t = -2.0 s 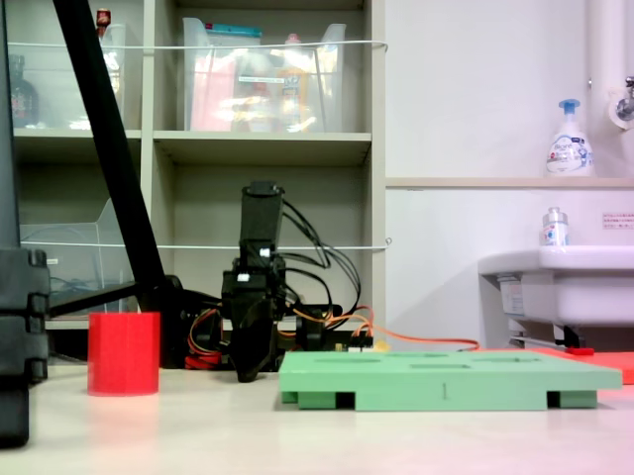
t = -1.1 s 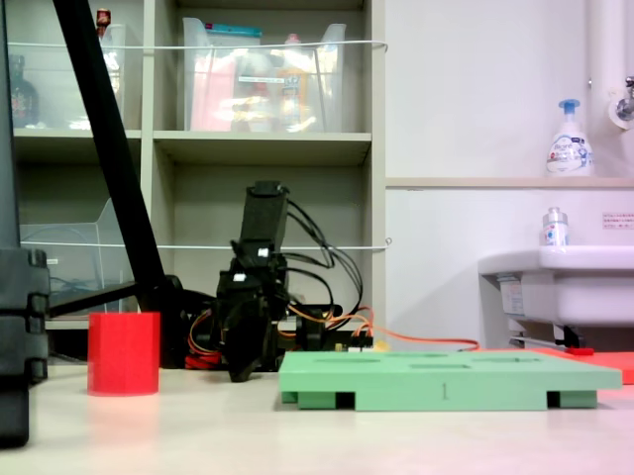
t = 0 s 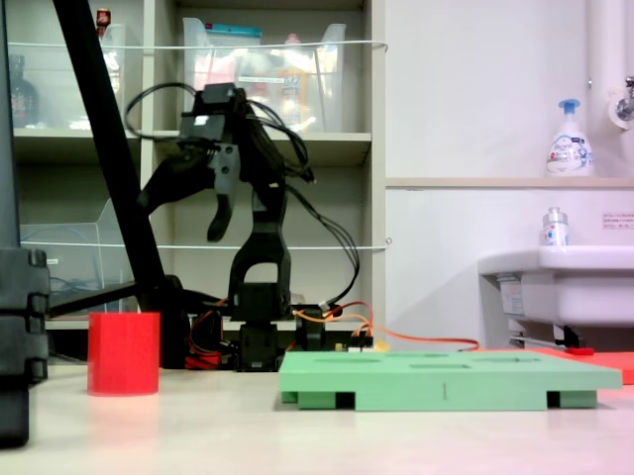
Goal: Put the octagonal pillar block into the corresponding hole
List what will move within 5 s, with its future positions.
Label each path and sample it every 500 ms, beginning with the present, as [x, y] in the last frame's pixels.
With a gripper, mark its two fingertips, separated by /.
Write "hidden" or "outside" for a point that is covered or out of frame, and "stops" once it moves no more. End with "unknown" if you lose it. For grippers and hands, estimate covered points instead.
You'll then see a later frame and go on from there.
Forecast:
red octagonal block: [124, 353] [124, 353] [124, 353] [124, 353] [125, 352] [166, 339] [263, 307] [361, 275] [414, 288] [423, 307] [426, 312]
black robot gripper: [141, 211]/[213, 239] [88, 234]/[180, 288] [75, 267]/[181, 325] [57, 303]/[171, 355] [67, 327]/[166, 359] [123, 324]/[205, 336] [221, 294]/[302, 300] [319, 264]/[399, 264] [375, 279]/[451, 277] [384, 295]/[460, 297] [389, 298]/[464, 301]

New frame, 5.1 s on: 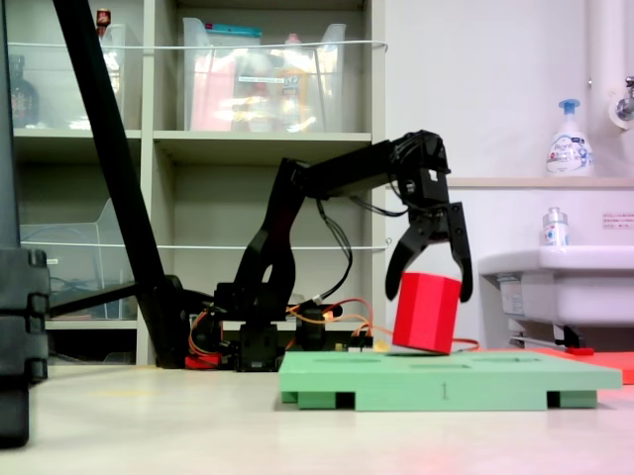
red octagonal block: [427, 313] [427, 313] [426, 319] [424, 325] [423, 331] [423, 334] [421, 338] [419, 343] [416, 347] stops
black robot gripper: [390, 298]/[465, 301] [390, 298]/[465, 301] [390, 302]/[464, 307] [390, 307]/[464, 313] [390, 312]/[464, 320] [391, 315]/[464, 325] [373, 276]/[432, 283] [342, 207]/[380, 211] [311, 138]/[328, 140] [281, 201]/[289, 201] [252, 350]/[259, 350]

